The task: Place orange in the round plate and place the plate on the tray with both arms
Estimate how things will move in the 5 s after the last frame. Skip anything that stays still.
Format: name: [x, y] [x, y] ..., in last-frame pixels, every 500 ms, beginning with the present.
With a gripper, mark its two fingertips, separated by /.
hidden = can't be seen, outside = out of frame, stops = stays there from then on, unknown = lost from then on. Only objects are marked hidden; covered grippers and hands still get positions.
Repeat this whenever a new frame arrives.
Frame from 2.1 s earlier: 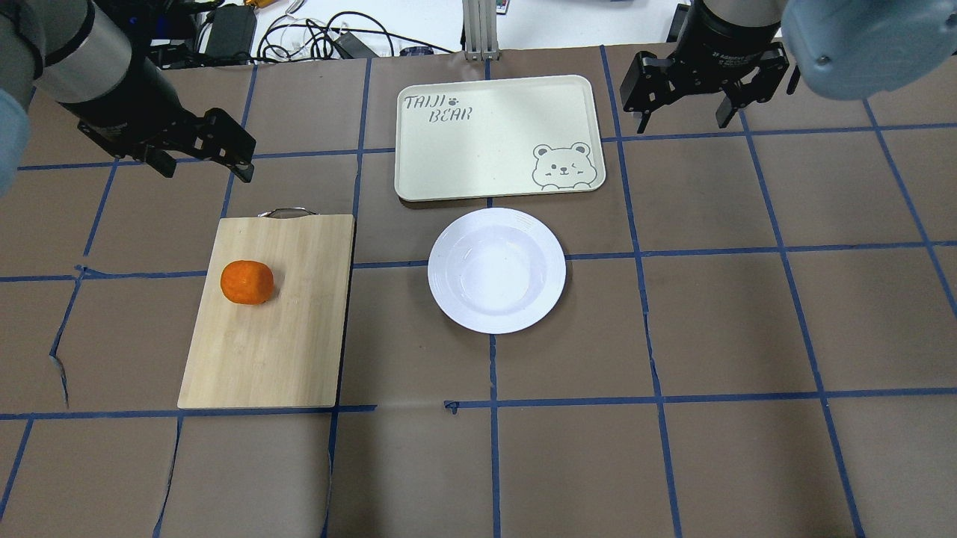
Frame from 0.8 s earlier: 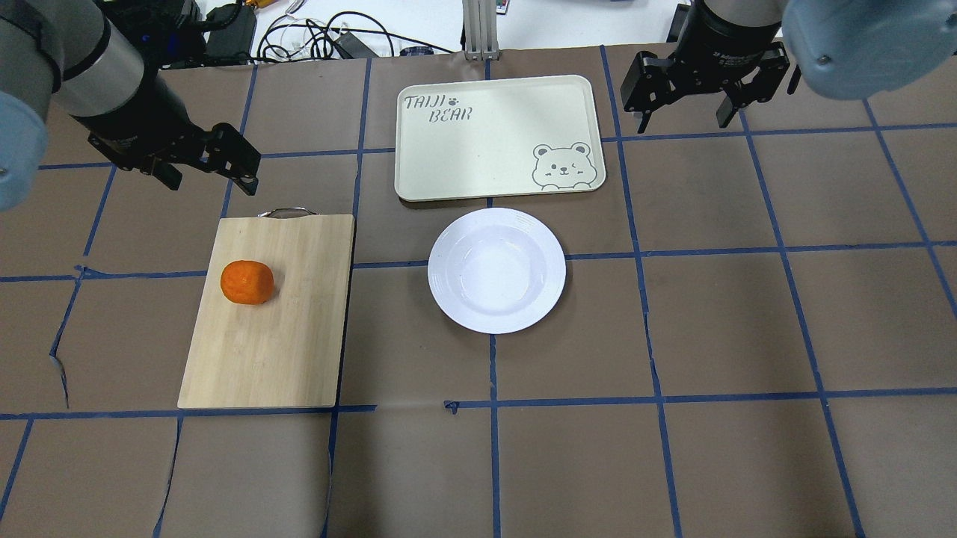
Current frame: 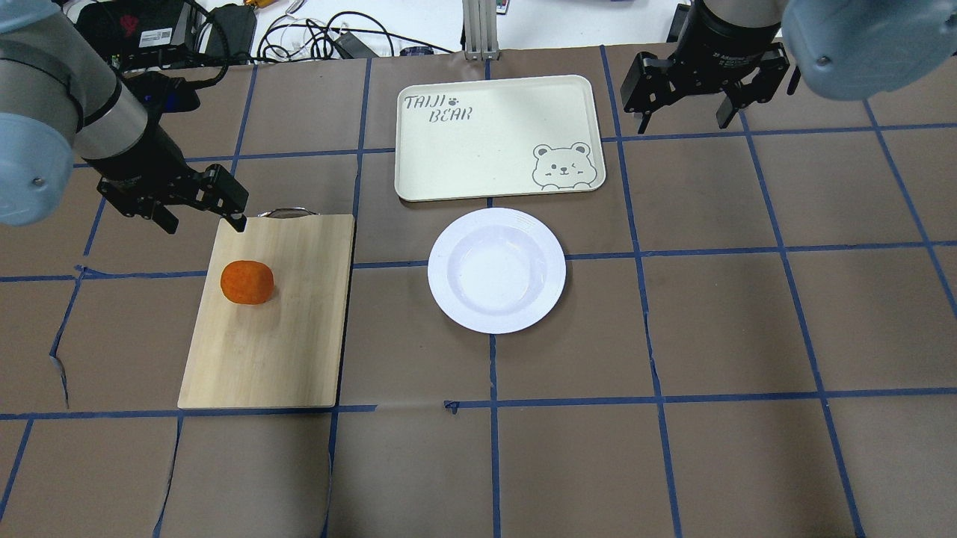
orange: [247, 282] [247, 282] [247, 282] [247, 282] [247, 282] [267, 261] [292, 234] [316, 207] [376, 192] [467, 220] [492, 255]
robot's left gripper: [178, 229]/[241, 227] [180, 262]/[238, 256] [194, 269]/[250, 263] [207, 274]/[260, 268] [216, 279]/[267, 272] [228, 279]/[266, 274] [228, 246]/[268, 241] [285, 212]/[325, 201] [368, 189]/[407, 172] [453, 223]/[491, 206] [472, 263]/[512, 244]
robot's right gripper: [642, 127]/[717, 122] [642, 128]/[717, 124] [643, 128]/[717, 124] [645, 128]/[719, 124] [645, 127]/[720, 123] [645, 121]/[719, 117] [645, 122]/[719, 118] [646, 126]/[719, 122] [633, 135]/[702, 133] [616, 163]/[679, 164] [605, 189]/[664, 192]

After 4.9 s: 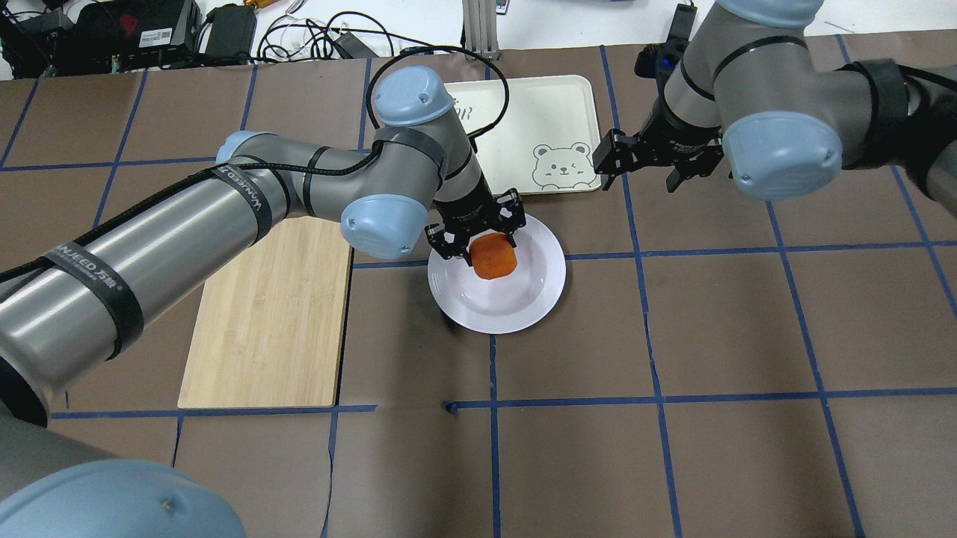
orange: [492, 256] [491, 251] [490, 250] [489, 252] [490, 253] [491, 254] [490, 251] [478, 225] [471, 188] [470, 138] [475, 124]
white round plate: [496, 271] [496, 271] [496, 271] [496, 271] [496, 271] [496, 271] [496, 267] [494, 243] [494, 200] [496, 136] [490, 135]
robot's left gripper: [472, 259]/[510, 241] [437, 242]/[490, 222] [327, 195]/[384, 181] [215, 194]/[283, 182] [195, 184]/[265, 172] [189, 179]/[261, 171] [195, 179]/[266, 170] [210, 178]/[279, 166] [210, 175]/[280, 163] [204, 183]/[274, 175] [201, 190]/[271, 183]
robot's right gripper: [607, 183]/[667, 185] [595, 208]/[651, 212] [569, 229]/[621, 238] [539, 251]/[586, 264] [527, 267]/[573, 281] [526, 275]/[568, 290] [529, 282]/[549, 289] [533, 260]/[537, 262] [540, 208]/[543, 210] [533, 144]/[536, 146] [525, 140]/[528, 142]

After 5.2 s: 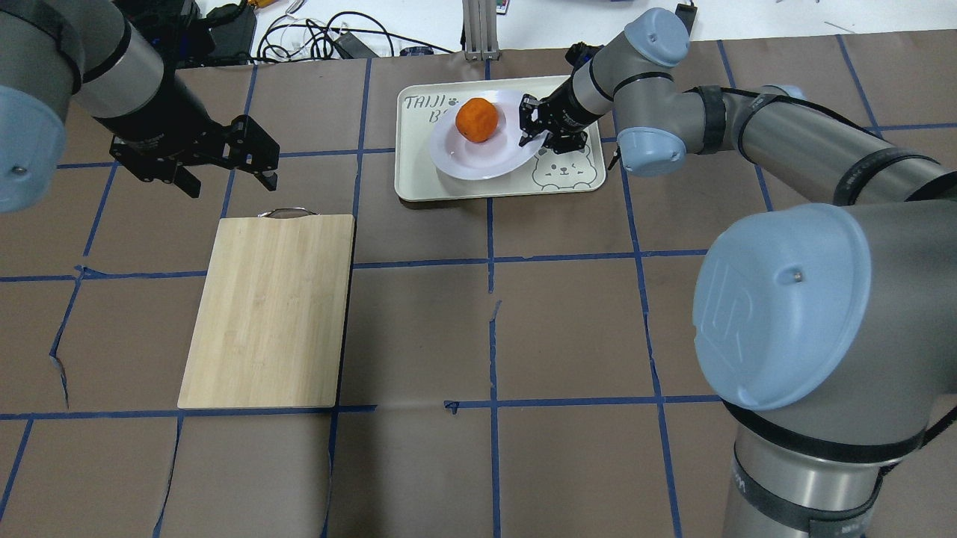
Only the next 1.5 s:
robot's right gripper: [524, 139]/[530, 143] [536, 105]/[573, 125] [579, 75]/[633, 87] [623, 88]/[695, 88]

